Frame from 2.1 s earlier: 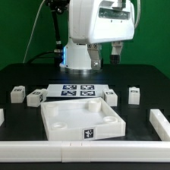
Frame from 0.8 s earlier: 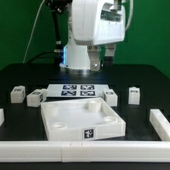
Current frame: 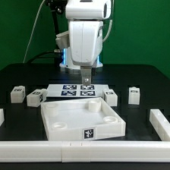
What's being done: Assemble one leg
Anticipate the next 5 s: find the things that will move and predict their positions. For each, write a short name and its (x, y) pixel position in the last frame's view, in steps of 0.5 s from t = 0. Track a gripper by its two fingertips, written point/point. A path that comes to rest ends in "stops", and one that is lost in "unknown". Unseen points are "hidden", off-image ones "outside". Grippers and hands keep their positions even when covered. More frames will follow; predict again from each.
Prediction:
white square tabletop: (81, 119) (81, 119) (81, 119) (81, 119) (81, 119) (81, 119) (83, 118) (86, 119) (100, 122) (114, 125) (119, 126)
gripper: (87, 83)/(91, 76) (84, 91)/(75, 84) (87, 96)/(75, 88) (79, 102)/(70, 93) (74, 111)/(66, 100) (71, 109)/(67, 102) (69, 106)/(68, 105) (69, 106)/(68, 105) (82, 109)/(82, 108) (108, 111)/(108, 110) (112, 112)/(111, 111)

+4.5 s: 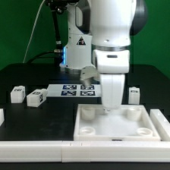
white square tabletop: (114, 125) (119, 126) (122, 127) stops
gripper: (108, 111)/(108, 110) (112, 112)/(111, 111) (114, 113)/(114, 112) (114, 115)/(113, 110) (115, 119)/(112, 107) (114, 103)/(114, 93) (112, 92)/(115, 84) (109, 91)/(124, 85) (114, 89)/(137, 87) (118, 87)/(143, 88) (121, 86)/(146, 87)

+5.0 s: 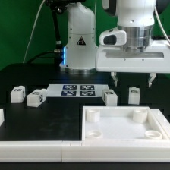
white table leg with tags: (134, 96) (134, 96) (134, 96) (134, 96) (134, 96) (132, 95) (131, 90) (131, 85) (133, 86) (136, 84) (140, 73)
gripper: (121, 86)/(146, 87) (120, 84)/(144, 85) (121, 90)/(144, 90) (122, 91)/(145, 92) (121, 91)/(144, 93) (126, 92)/(138, 93) (127, 92)/(137, 93) (125, 78)/(135, 79) (127, 81)/(138, 82) (131, 80)/(142, 80) (135, 64)/(147, 64)

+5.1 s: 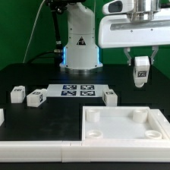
white table leg with tags: (141, 71) (144, 79) (147, 87) (151, 90) (154, 93) (155, 99) (156, 107) (157, 113) (158, 112) (159, 117) (157, 119)
gripper: (135, 65)/(147, 64) (132, 75)/(144, 74) (139, 81)/(152, 80) (142, 83)/(155, 81) (143, 84)/(157, 82) (144, 91)/(158, 90) (145, 97)/(158, 95) (148, 103)/(161, 102) (148, 103)/(161, 101) (148, 107)/(161, 106) (147, 110)/(160, 109)

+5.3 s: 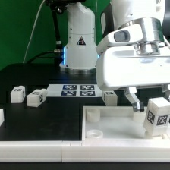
gripper: (147, 110)/(161, 109) (139, 111)/(168, 108) (140, 99)/outside (143, 99)/outside (140, 100)/(168, 93) (139, 106)/(168, 99) (143, 111)/outside (151, 109)/(165, 106) (150, 108)/(166, 107) (150, 106)/(166, 110) (153, 105)/(164, 111)

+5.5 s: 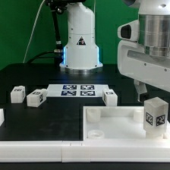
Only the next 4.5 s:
gripper: (147, 103)/outside (141, 106)/outside (140, 110)/outside (139, 111)/outside (149, 110)/(164, 109) (149, 109)/(165, 111) (151, 107)/(162, 113) (151, 107)/(165, 114) (143, 107)/outside (141, 111)/outside

